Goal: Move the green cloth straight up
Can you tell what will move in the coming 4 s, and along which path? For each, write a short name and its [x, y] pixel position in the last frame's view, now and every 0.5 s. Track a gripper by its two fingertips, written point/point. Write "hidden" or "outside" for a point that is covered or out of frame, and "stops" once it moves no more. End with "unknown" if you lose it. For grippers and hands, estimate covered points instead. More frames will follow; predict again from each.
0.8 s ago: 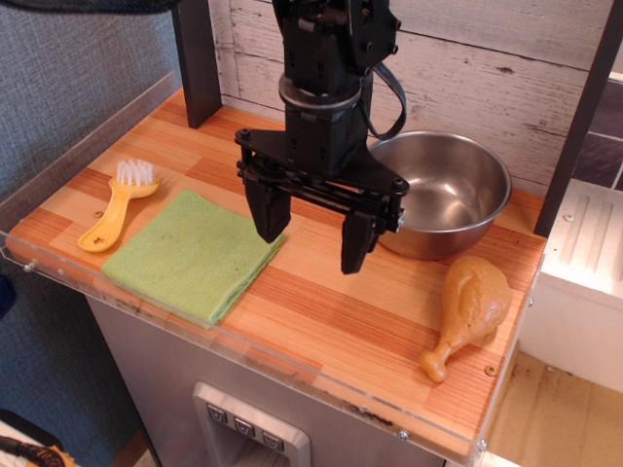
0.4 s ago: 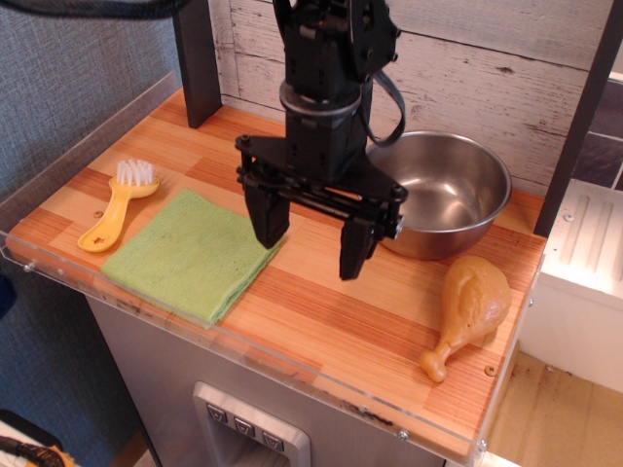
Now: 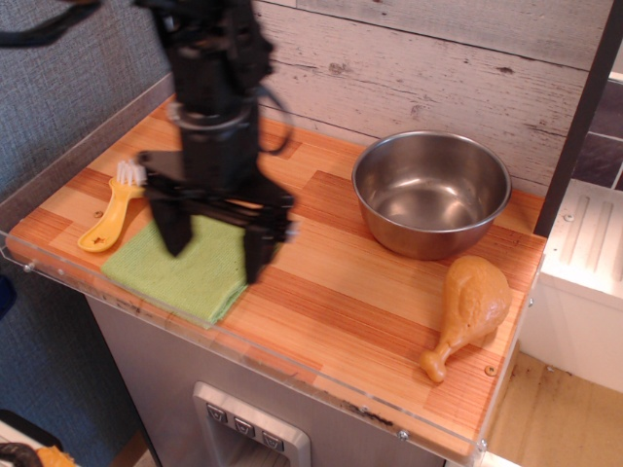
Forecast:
green cloth: [192, 256] [192, 256] [192, 256] [192, 256] [197, 250] [210, 233] [256, 176] [275, 150] [285, 157]
black robot gripper: [176, 255]/[252, 282] [140, 256]/[204, 285] [152, 227]/[206, 258] [160, 251]/[211, 279] [167, 250]/[217, 276] [181, 232]/[231, 257] [227, 175]/[275, 195] [248, 151]/[295, 169] [264, 109]/[316, 125]

